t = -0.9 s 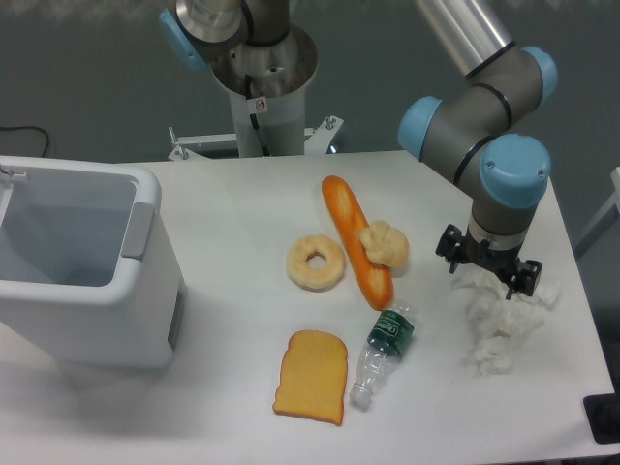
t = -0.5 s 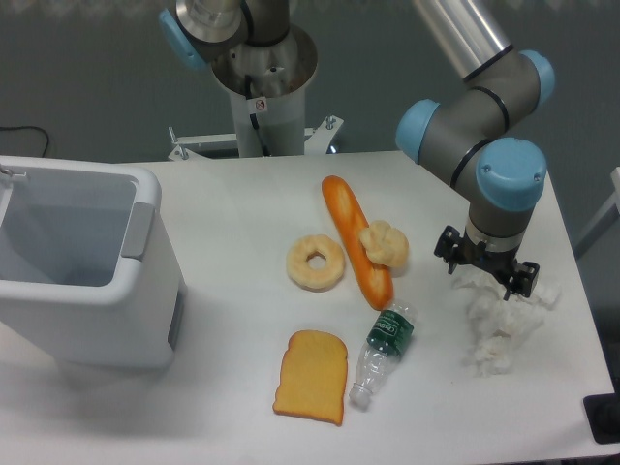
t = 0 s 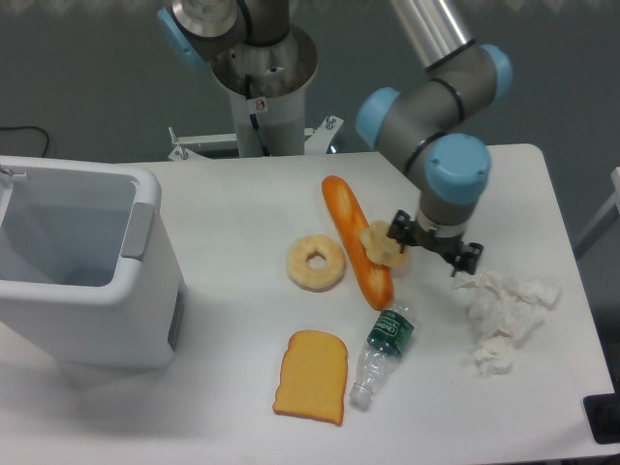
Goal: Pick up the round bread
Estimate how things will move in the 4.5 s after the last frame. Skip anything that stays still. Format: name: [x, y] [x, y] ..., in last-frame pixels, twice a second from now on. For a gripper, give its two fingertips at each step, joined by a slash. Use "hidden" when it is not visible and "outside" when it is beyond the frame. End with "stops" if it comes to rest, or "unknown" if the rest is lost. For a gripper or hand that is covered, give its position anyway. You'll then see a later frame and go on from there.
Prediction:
round bread roll: [385, 244] [385, 244] [385, 244] [387, 245] [394, 248] [402, 250] [402, 250] [403, 249] [407, 250] [415, 252]
gripper: [451, 269]/[404, 248] [417, 261]/[372, 240] [425, 252]/[377, 235] [399, 257]/[352, 240] [398, 254]/[378, 247] [404, 253]/[404, 253] [425, 251]/[376, 240] [423, 252]/[374, 246] [408, 252]/[377, 248] [402, 249]/[402, 249]

